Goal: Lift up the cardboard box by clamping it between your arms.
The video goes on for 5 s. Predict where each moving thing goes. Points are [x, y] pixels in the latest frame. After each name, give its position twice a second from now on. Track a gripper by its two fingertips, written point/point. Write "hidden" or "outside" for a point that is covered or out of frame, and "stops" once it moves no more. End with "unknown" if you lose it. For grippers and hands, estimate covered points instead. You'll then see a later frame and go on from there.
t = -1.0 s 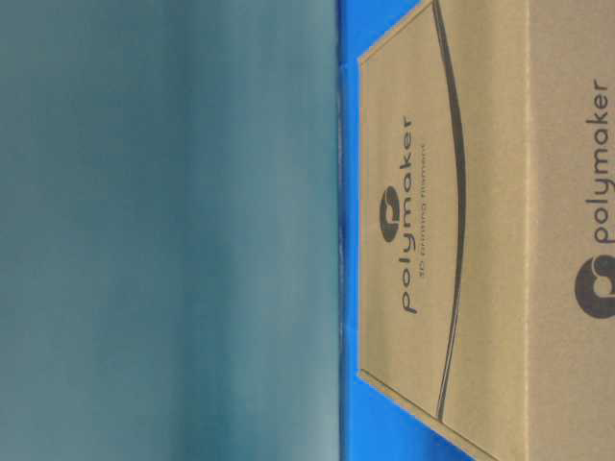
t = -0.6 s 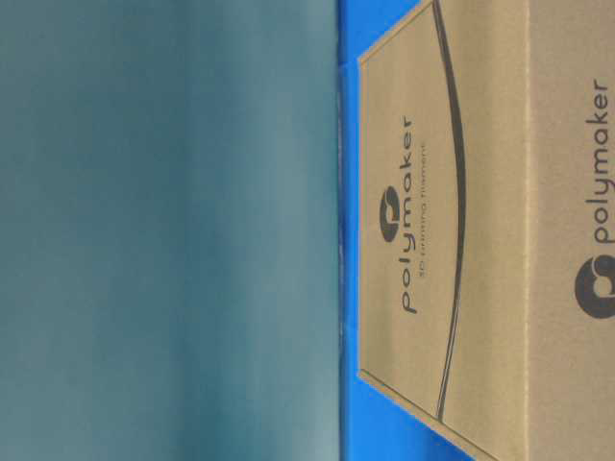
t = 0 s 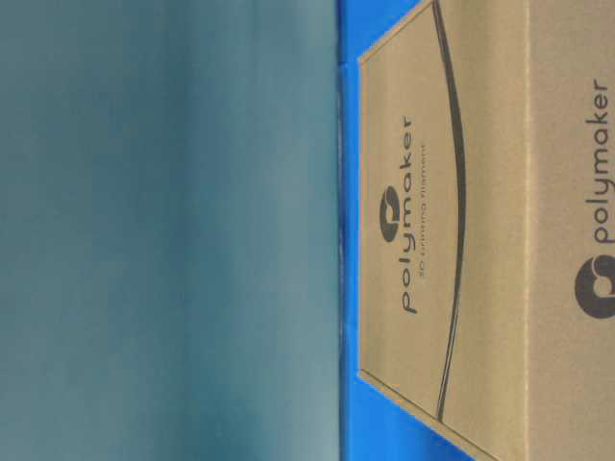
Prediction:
brown Polymaker cardboard box: [500, 225] [500, 225] [500, 225] [500, 226] [500, 231] [500, 230] [467, 229] [328, 220] [106, 211] [43, 211] [51, 211]
left gripper: outside outside outside [444, 444]/[485, 459] [444, 421]/[485, 452] [442, 414]/[483, 448] [387, 422]/[417, 458] [269, 418]/[283, 455] outside outside outside
right gripper: outside outside outside outside [454, 38]/[485, 8] [454, 38]/[485, 7] [396, 37]/[421, 6] [286, 17]/[303, 0] outside outside outside

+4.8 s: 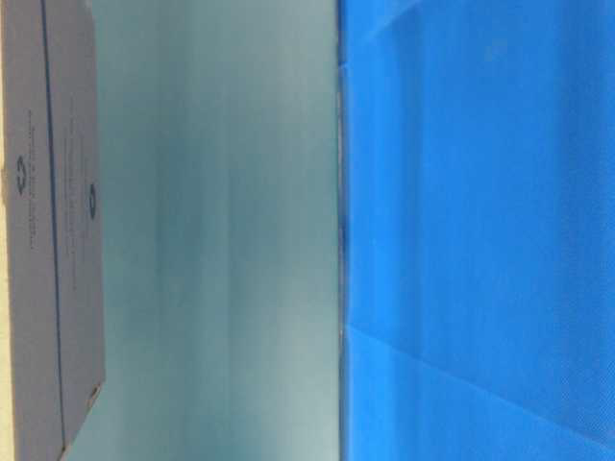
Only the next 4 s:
brown Polymaker cardboard box: [43, 211] [70, 211] [236, 212] [402, 213] [463, 217] [498, 222] stops
left gripper: outside outside outside [332, 398]/[354, 432] [375, 398]/[402, 430] [431, 406]/[469, 440] [444, 428]/[484, 457] outside outside
right gripper: outside outside outside [332, 6]/[351, 0] [390, 13]/[413, 0] [448, 26]/[478, 0] [451, 4]/[482, 0] outside outside

